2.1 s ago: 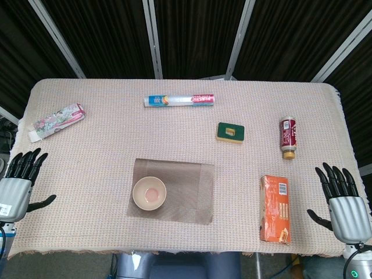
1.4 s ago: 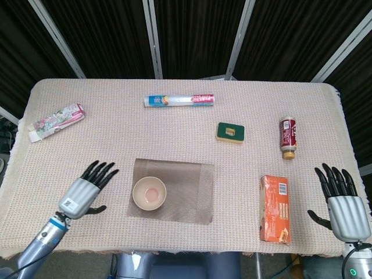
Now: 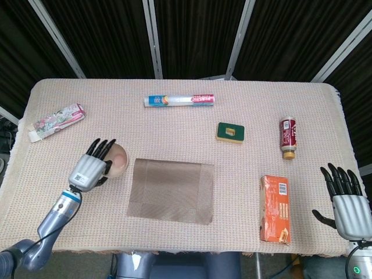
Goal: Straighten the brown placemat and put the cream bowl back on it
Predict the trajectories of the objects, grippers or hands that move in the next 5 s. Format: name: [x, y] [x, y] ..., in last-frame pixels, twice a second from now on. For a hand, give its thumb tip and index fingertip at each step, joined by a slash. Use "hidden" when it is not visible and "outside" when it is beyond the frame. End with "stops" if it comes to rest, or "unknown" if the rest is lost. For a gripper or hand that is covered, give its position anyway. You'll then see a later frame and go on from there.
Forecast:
cream bowl: [113, 160] [59, 147] [59, 151] stops
left robot hand: [106, 177]/[107, 171] [59, 165]/[56, 160] [58, 171]/[56, 152] [84, 184]/[88, 159] [110, 201]/[119, 183] [124, 216]/[133, 203] [126, 217]/[135, 205] [129, 214]/[137, 203] [129, 213]/[135, 204] [129, 211]/[131, 207] [133, 205]/[135, 203]
right robot hand: [313, 211]/[321, 168] [306, 214]/[310, 171] [307, 214]/[312, 171] [308, 214]/[314, 171] [310, 213]/[316, 170] [312, 213]/[319, 170] stops

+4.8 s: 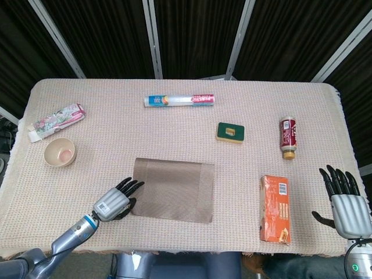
brown placemat: [172, 190] [172, 190] [172, 187] [172, 170] [166, 164] [163, 165] stops
left robot hand: [129, 210]/[131, 208] [139, 198]/[140, 195] [150, 169]/[151, 166] [137, 127]/[137, 123] [117, 124]/[115, 111] [97, 136]/[90, 106] [67, 160]/[54, 120] [53, 178]/[40, 135] [52, 180]/[40, 138] stops
right robot hand: [313, 212]/[320, 169] [313, 211]/[321, 168] [315, 210]/[324, 167] [318, 209]/[329, 166] [317, 208]/[327, 166] [303, 209]/[305, 167] [269, 212]/[257, 178] [235, 214]/[217, 192] [221, 209]/[204, 190] [218, 204]/[201, 186] [211, 201]/[196, 183]

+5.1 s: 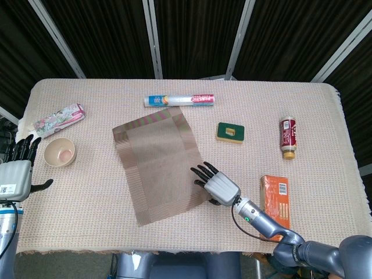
brown placemat: [163, 166] [163, 166] [169, 173] [192, 177] [203, 171] stops
left robot hand: [52, 180]/[40, 138] [52, 180]/[40, 138] [53, 181]/[42, 139] [53, 182]/[42, 140] [53, 183]/[43, 141] [70, 183]/[66, 144] [109, 181]/[115, 152] [132, 177]/[142, 156] [136, 176]/[144, 159] [140, 174]/[147, 161] [144, 174]/[150, 164]
right robot hand: [210, 201]/[195, 183] [203, 201]/[197, 191] [213, 208]/[206, 200] [244, 190]/[237, 183] [253, 166]/[244, 156] [266, 167]/[256, 145] [283, 187]/[287, 150] [289, 201]/[296, 159] [288, 201]/[295, 160] [290, 201]/[297, 159] [290, 201]/[298, 159]

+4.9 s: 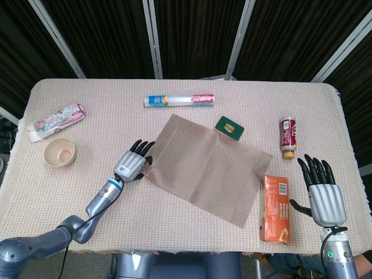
brown placemat: [205, 169] [205, 171] [195, 179] [184, 186] [176, 189] [172, 191] stops
left robot hand: [143, 174]/[150, 163] [148, 171]/[151, 168] [140, 189]/[143, 187] [130, 207]/[132, 204] [122, 213]/[124, 211] [113, 221]/[125, 204] [97, 224]/[117, 190] [61, 185]/[66, 146] [55, 172]/[55, 151] [56, 167]/[56, 156] [58, 162]/[58, 156]
right robot hand: [290, 201]/[298, 159] [291, 201]/[299, 159] [290, 202]/[298, 160] [289, 204]/[297, 162] [289, 205]/[297, 162] [288, 205]/[296, 163] [287, 206]/[295, 164] [287, 208]/[295, 166] [288, 206]/[294, 164] stops

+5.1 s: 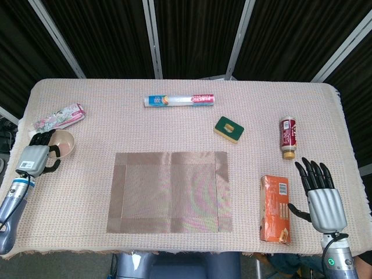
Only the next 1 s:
cream bowl: [59, 144] [116, 157] [168, 189]
left robot hand: [59, 160]/[58, 156] [109, 174]/[110, 171] [156, 203]/[158, 200]
right robot hand: [289, 205]/[296, 163] [291, 203]/[299, 161] [299, 201]/[311, 159]

